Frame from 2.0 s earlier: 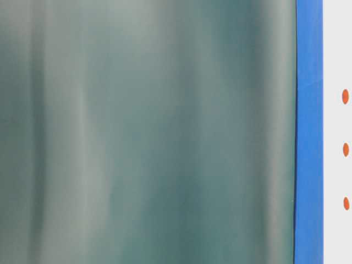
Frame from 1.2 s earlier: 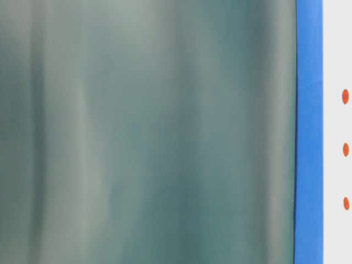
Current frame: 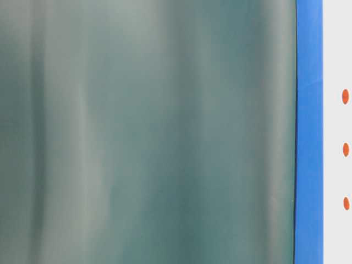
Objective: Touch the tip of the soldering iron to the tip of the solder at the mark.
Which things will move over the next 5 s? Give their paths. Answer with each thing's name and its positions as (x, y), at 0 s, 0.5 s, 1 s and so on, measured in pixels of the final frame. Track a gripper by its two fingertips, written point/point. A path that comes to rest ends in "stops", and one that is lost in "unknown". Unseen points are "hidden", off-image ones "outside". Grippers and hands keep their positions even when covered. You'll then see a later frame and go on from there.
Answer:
red-handled soldering iron: hidden hidden hidden hidden (332, 10) (275, 48) (276, 47) (276, 47) (279, 57) (282, 69) (300, 91)
yellow solder wire: hidden hidden hidden hidden (341, 248) (325, 242) (325, 239) (340, 236) (347, 236) (351, 236) (349, 236)
left gripper: outside outside outside outside outside outside outside (328, 258)/(331, 263) (331, 260)/(334, 263) (335, 263)/(338, 263) (334, 261)/(337, 263)
right gripper: outside outside outside outside outside (287, 19)/(281, 24) (288, 18)/(282, 23) (289, 17)/(284, 23) (291, 32)/(285, 38) (293, 52)/(288, 57) (313, 78)/(307, 84)

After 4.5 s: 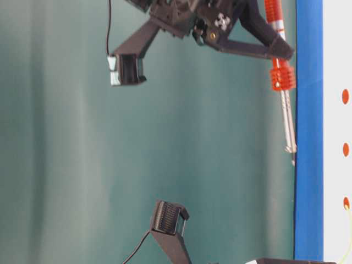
red-handled soldering iron: (282, 69) (301, 92) (311, 101) (315, 102) (320, 102) (322, 102) (323, 102) (323, 102) (323, 102) (323, 102) (309, 96)
yellow solder wire: (351, 236) (349, 236) (349, 236) (349, 235) (349, 235) (349, 234) (349, 234) (349, 234) (333, 240) (313, 248) (311, 248)
right gripper: (293, 52)/(288, 58) (313, 79)/(308, 84) (324, 90)/(319, 96) (329, 90)/(323, 96) (334, 91)/(328, 97) (336, 91)/(330, 97) (336, 91)/(331, 97) (337, 91)/(331, 97) (337, 91)/(331, 97) (337, 91)/(331, 97) (323, 84)/(318, 90)

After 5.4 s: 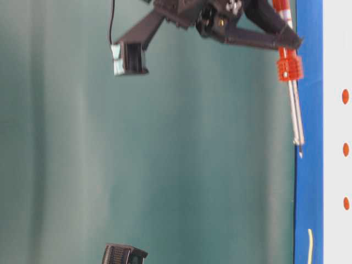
red-handled soldering iron: (289, 63) (288, 57) (289, 54) (299, 56) (308, 57) (322, 56) (326, 59) stops
yellow solder wire: (311, 246) (304, 239) (303, 216) (313, 212) (322, 208) (326, 208) stops
left gripper: outside outside (313, 206)/(315, 213) (320, 204)/(323, 210) (328, 201)/(331, 208) (332, 200)/(334, 208) stops
right gripper: (302, 41)/(296, 47) (301, 31)/(296, 37) (302, 29)/(296, 35) (311, 30)/(306, 36) (320, 32)/(315, 38) (334, 31)/(329, 38) (339, 36)/(333, 42) stops

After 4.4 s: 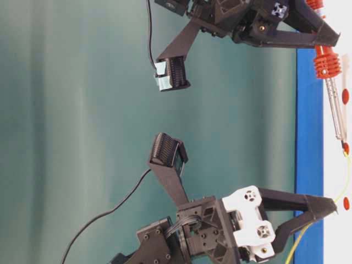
red-handled soldering iron: (326, 60) (326, 60) (326, 60) (326, 60) (326, 60) (317, 54) (302, 44) (287, 34) (285, 31) (291, 30) (307, 29)
yellow solder wire: (327, 208) (327, 208) (327, 208) (313, 214) (289, 222) (280, 217) (281, 203) (281, 190) (295, 175) (301, 169) (305, 171)
left gripper: (333, 201)/(336, 208) (333, 201)/(336, 208) (333, 201)/(336, 208) (314, 212)/(317, 219) (283, 229)/(286, 236) (277, 221)/(280, 228) (287, 196)/(290, 203) (297, 171)/(300, 178) (320, 147)/(323, 154) (331, 137)/(333, 145) (335, 140)/(337, 147)

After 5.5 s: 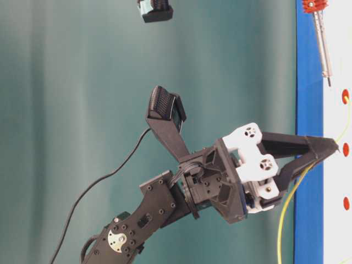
red-handled soldering iron: (320, 28) (332, 33) (332, 33) (332, 32) (332, 32) (332, 32) (332, 32) (332, 32) (332, 32) (332, 32) (303, 30)
yellow solder wire: (306, 171) (306, 171) (306, 171) (306, 171) (306, 171) (306, 171) (306, 171) (306, 171) (292, 177) (280, 198) (283, 207)
left gripper: (335, 141)/(338, 148) (335, 141)/(338, 148) (335, 141)/(338, 148) (335, 141)/(338, 148) (335, 141)/(338, 148) (335, 141)/(338, 148) (335, 141)/(338, 148) (335, 141)/(338, 148) (318, 148)/(321, 156) (287, 187)/(290, 194) (283, 204)/(286, 211)

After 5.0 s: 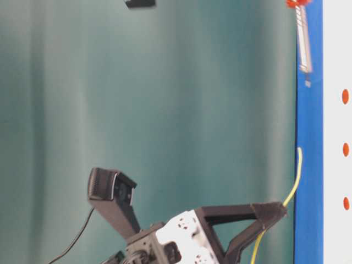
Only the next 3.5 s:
red-handled soldering iron: (303, 30) (293, 29) (308, 26) hidden hidden hidden hidden hidden
yellow solder wire: (283, 207) (293, 220) (312, 230) hidden hidden hidden hidden hidden

